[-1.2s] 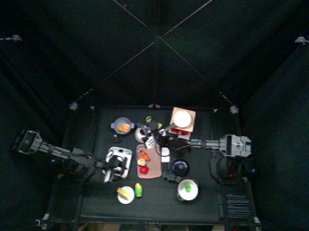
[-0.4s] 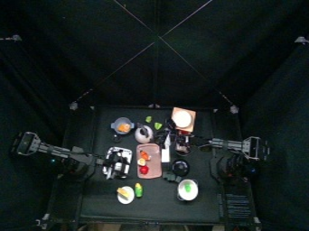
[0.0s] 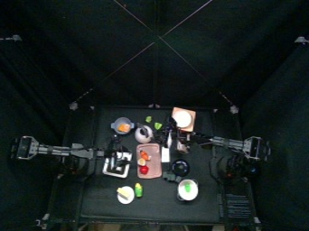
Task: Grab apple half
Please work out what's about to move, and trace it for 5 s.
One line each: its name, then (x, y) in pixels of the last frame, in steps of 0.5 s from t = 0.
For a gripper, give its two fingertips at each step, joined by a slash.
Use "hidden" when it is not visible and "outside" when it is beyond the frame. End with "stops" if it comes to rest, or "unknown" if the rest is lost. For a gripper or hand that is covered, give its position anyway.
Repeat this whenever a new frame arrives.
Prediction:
robot's left gripper: (131, 152)/(131, 162) (131, 147)/(132, 157) (126, 147)/(126, 158) (123, 150)/(124, 161) stops
robot's right gripper: (152, 138)/(155, 131) (155, 135)/(158, 129) (150, 146)/(151, 138) (150, 148)/(153, 140) (149, 169)/(148, 158) (145, 180)/(142, 170) (141, 164)/(142, 155) (142, 155)/(146, 146) (145, 150)/(150, 142) (148, 153)/(152, 144) (147, 165)/(147, 155)

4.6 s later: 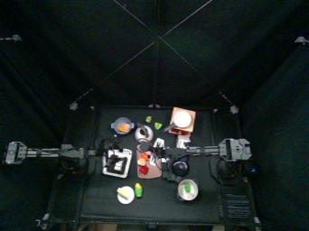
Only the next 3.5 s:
robot's right gripper: (147, 155)/(150, 146) (147, 169)/(146, 159) (145, 179)/(142, 168) (144, 178)/(141, 168) (145, 177)/(141, 167) stops

